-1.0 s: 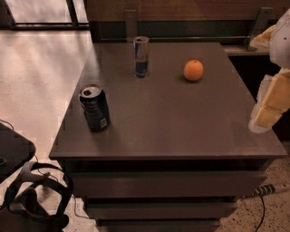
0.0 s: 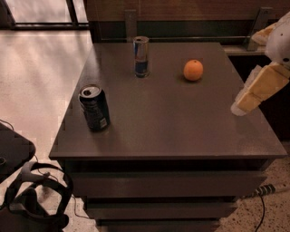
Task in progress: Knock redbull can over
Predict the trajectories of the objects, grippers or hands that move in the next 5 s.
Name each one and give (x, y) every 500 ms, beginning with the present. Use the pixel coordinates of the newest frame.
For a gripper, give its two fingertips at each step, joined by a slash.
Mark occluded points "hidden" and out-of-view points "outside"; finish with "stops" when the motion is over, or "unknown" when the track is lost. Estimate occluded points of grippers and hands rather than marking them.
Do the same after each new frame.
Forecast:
robot gripper with yellow fingers: (236, 111)/(253, 38) (225, 99)/(253, 34) (214, 88)/(253, 29) (209, 87)/(248, 31) (198, 82)/(237, 33) (182, 78)/(220, 34) (167, 74)/(203, 35) (155, 71)/(189, 36) (143, 68)/(177, 38) (136, 67)/(169, 38) (130, 67)/(163, 38)

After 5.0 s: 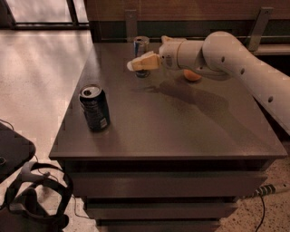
blue and silver Red Bull can: (141, 57) (141, 57) (140, 57) (138, 58) (136, 58) (140, 53) (146, 49) (152, 54) (157, 64) (157, 75) (152, 86)
robot gripper with yellow fingers: (130, 67)/(163, 38) (127, 64)/(155, 40) (129, 59)/(145, 44) (130, 57)/(138, 46) (128, 58)/(135, 47) (131, 54)/(137, 44) (137, 51)/(142, 41) (142, 57)/(147, 46) (145, 67)/(150, 56) (145, 79)/(149, 68) (141, 93)/(145, 81)

